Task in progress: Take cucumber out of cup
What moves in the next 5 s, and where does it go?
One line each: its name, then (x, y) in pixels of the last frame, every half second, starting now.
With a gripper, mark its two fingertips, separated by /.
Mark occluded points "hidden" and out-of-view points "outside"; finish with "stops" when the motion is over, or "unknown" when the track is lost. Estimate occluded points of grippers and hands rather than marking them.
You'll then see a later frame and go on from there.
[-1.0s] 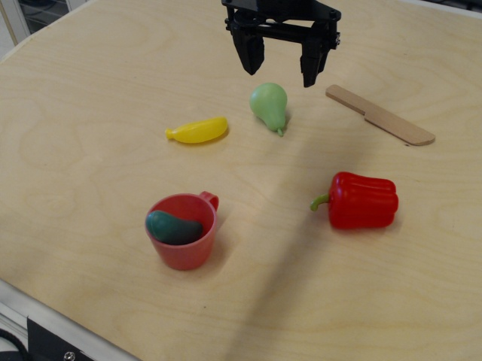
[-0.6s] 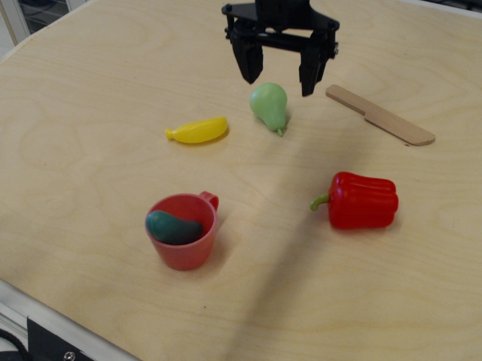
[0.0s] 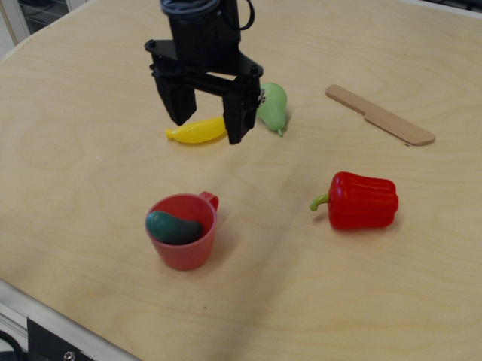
dark green toy cucumber: (173, 229) (173, 229) (173, 229) (174, 231) (175, 229) (177, 188) (200, 126) (264, 124) (261, 142) (244, 164) (239, 174)
black robot gripper: (180, 124)/(234, 143) (159, 175)/(210, 202) (147, 214)/(196, 247) (148, 224)/(184, 249) (149, 228)/(177, 247) (151, 185)/(180, 203) (175, 123)/(209, 140) (240, 123)/(270, 138) (241, 143)/(269, 156) (225, 166)/(251, 177) (221, 175)/(246, 186)

